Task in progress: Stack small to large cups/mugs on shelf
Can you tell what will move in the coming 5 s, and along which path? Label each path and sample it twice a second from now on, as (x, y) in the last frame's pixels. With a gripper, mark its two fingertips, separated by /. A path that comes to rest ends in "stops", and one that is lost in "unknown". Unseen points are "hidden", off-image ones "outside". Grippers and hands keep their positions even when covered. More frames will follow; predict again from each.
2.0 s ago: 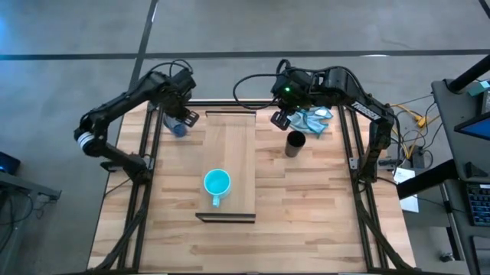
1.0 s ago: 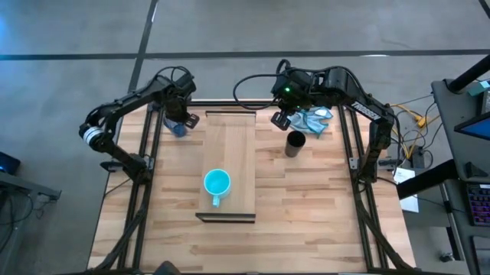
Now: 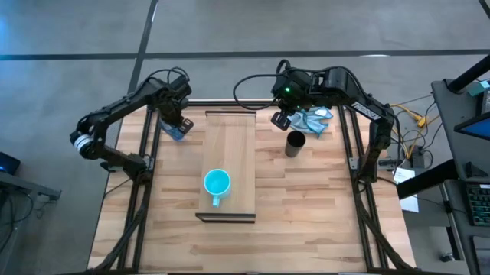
translucent blue cup: (173, 128) (175, 128) (195, 128) (205, 142) (215, 155) (219, 160) stops
robot's left gripper: (178, 125)/(178, 125) (173, 126)/(173, 126) (191, 131)/(191, 131) (207, 149)/(207, 149) (212, 158)/(212, 158) (213, 164)/(213, 164) (218, 163)/(219, 166) (224, 157)/(225, 160) (225, 156)/(226, 160) (229, 154)/(230, 157) (228, 143)/(229, 146)
robot's right gripper: (279, 104)/(279, 104) (278, 103)/(278, 103) (278, 103)/(278, 103) (278, 103)/(278, 103) (278, 103)/(278, 103) (277, 103)/(277, 103) (277, 103)/(277, 103) (281, 105)/(281, 105) (280, 108)/(280, 108) (277, 115)/(277, 115) (283, 125)/(285, 121)

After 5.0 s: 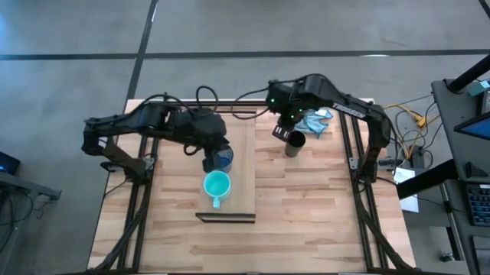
tall black cup: (295, 144) (295, 144) (295, 144) (295, 144) (285, 131) (275, 119) (262, 106) (250, 111) (238, 120) (231, 122) (232, 123)
robot's left gripper: (228, 143)/(229, 146) (221, 135)/(222, 139) (220, 134)/(221, 138) (220, 134)/(221, 138) (220, 134)/(221, 138) (220, 135)/(221, 138) (220, 134)/(221, 137) (216, 126)/(218, 129) (207, 113)/(209, 116) (215, 118)/(217, 121) (222, 124)/(224, 126)
robot's right gripper: (283, 125)/(285, 121) (294, 143)/(298, 140) (291, 142)/(294, 140) (289, 146)/(292, 143) (291, 146)/(292, 145) (286, 132)/(286, 132) (273, 106)/(273, 106) (257, 110)/(257, 110) (248, 118)/(248, 118) (241, 120)/(241, 120) (240, 120)/(240, 120)

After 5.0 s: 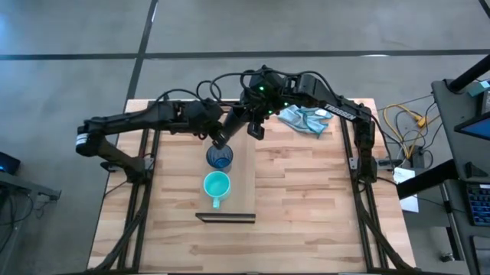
robot's left gripper: (222, 124)/(224, 126) (221, 125)/(223, 127) (222, 125)/(224, 127) (222, 123)/(224, 125) (221, 121)/(223, 123) (220, 120)/(222, 122) (220, 117)/(222, 119) (217, 107)/(219, 109) (227, 112)/(229, 114) stops

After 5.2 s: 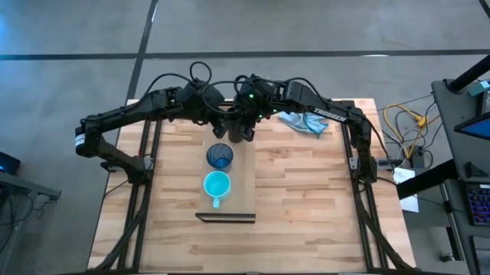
robot's left gripper: (228, 114)/(230, 117) (227, 116)/(229, 118) (226, 115)/(228, 117) (219, 116)/(219, 116) (218, 117)/(218, 117) (221, 118)/(221, 118) (220, 117)/(220, 117) (214, 116)/(214, 116) (205, 114)/(205, 114) (202, 111)/(202, 111) (194, 108)/(194, 108)
robot's right gripper: (235, 122)/(236, 118) (235, 123)/(236, 121) (239, 125)/(240, 122) (257, 122)/(257, 122) (250, 122)/(250, 122) (248, 121)/(248, 121) (244, 121)/(244, 121) (244, 122)/(244, 122) (245, 122)/(245, 122) (240, 123)/(240, 123) (259, 127)/(259, 127)

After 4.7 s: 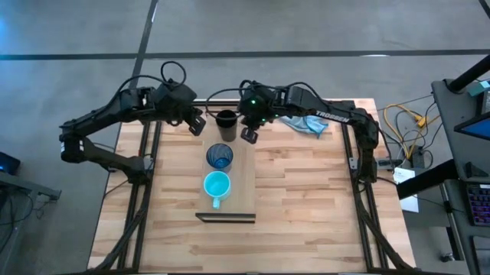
robot's left gripper: (202, 111)/(202, 111) (183, 106)/(183, 106) (172, 115)/(172, 115) (173, 136)/(173, 136) (174, 150)/(174, 150) (187, 149)/(187, 149) (194, 150)/(194, 150) stops
robot's right gripper: (240, 122)/(240, 122) (262, 126)/(262, 126) (278, 118)/(278, 118) (278, 139)/(279, 139) (288, 146)/(288, 146) (296, 150)/(296, 150) (297, 154)/(297, 154) (295, 160)/(295, 160) (295, 167)/(295, 167) (305, 170)/(305, 170) (308, 166)/(308, 166)

